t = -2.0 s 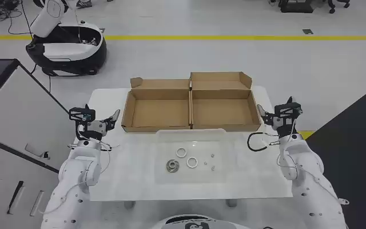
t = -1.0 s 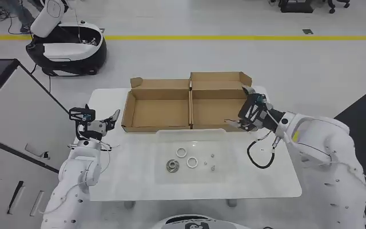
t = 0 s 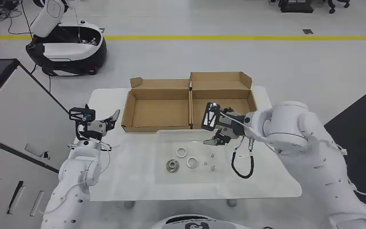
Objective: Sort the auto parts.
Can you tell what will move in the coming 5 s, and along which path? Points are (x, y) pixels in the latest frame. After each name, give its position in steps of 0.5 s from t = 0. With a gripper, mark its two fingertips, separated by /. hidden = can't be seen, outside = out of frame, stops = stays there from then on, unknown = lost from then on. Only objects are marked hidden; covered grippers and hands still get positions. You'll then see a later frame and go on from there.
robot's right gripper: (204, 145)/(215, 107) (204, 164)/(207, 125) (210, 172)/(208, 134) (212, 172)/(208, 136) (211, 172)/(208, 137) (214, 172)/(212, 138) (213, 169)/(211, 142) (214, 167)/(212, 150) (215, 169)/(213, 153) stops

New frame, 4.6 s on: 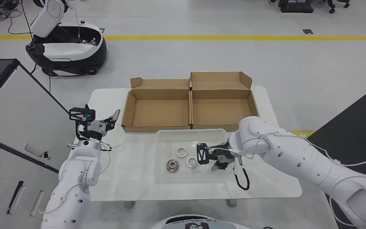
small silver bolt: hidden hidden hidden hidden (213, 168) (212, 165) (210, 158) (209, 148) (211, 138) (213, 127) (231, 120)
robot's right gripper: (214, 170)/(212, 155) (213, 169)/(212, 156) (213, 170)/(212, 157) (213, 168)/(213, 159) (213, 168)/(212, 160) (212, 163)/(212, 163) (211, 155)/(211, 155) (204, 142)/(204, 142) (212, 132)/(212, 132) (215, 122)/(215, 121) (203, 114)/(203, 114)

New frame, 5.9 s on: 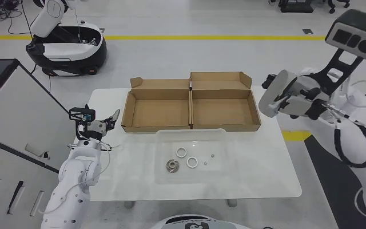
small silver bolt: (273, 110) (277, 111) (281, 112) (282, 114) (288, 120) (298, 121) (234, 122) (238, 129) (244, 130) (244, 130) (250, 126)
robot's right gripper: (268, 100)/(267, 99) (275, 95)/(274, 95) (306, 92)/(305, 92) (261, 101)/(261, 100) (278, 113)/(277, 113) (279, 109)/(277, 108) (215, 114)/(214, 113) (234, 120)/(233, 120) stops

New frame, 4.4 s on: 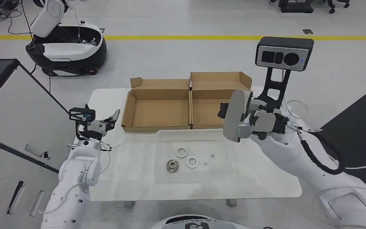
small silver bolt: (244, 130) (247, 128) (261, 116) (269, 97) (258, 87) (249, 83) (247, 81) (244, 79) hidden hidden hidden
robot's right gripper: (235, 120)/(234, 120) (235, 120)/(234, 120) (255, 107)/(254, 106) (268, 92)/(267, 92) (255, 80)/(255, 80) (251, 82)/(250, 82) (252, 82)/(252, 82) (245, 73)/(245, 73) (238, 80)/(238, 80) (242, 91)/(242, 91) (240, 102)/(240, 102)

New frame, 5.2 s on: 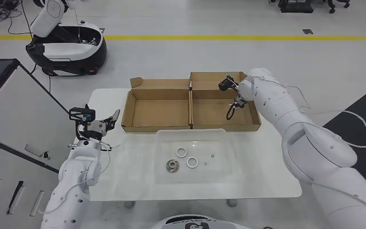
robot's right gripper: (238, 105)/(238, 105) (237, 109)/(237, 108) (237, 113)/(238, 113) (230, 114)/(249, 100) (227, 102)/(244, 84) (219, 103)/(233, 80) (217, 127)/(229, 97) (213, 144)/(222, 110) (205, 164)/(211, 130) (204, 173)/(210, 139) (205, 165)/(209, 149)

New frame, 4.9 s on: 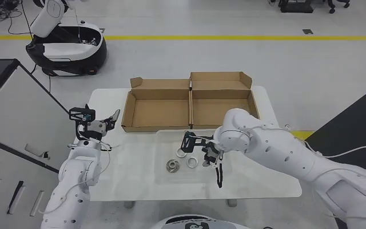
robot's right gripper: (205, 166)/(209, 148) (206, 167)/(210, 152) (205, 168)/(208, 154) (205, 168)/(208, 155) (205, 167)/(208, 156) (206, 166)/(208, 158) (206, 166)/(208, 158) (207, 161)/(207, 161) (204, 154)/(204, 154) (201, 145)/(201, 144) (206, 132)/(206, 132)

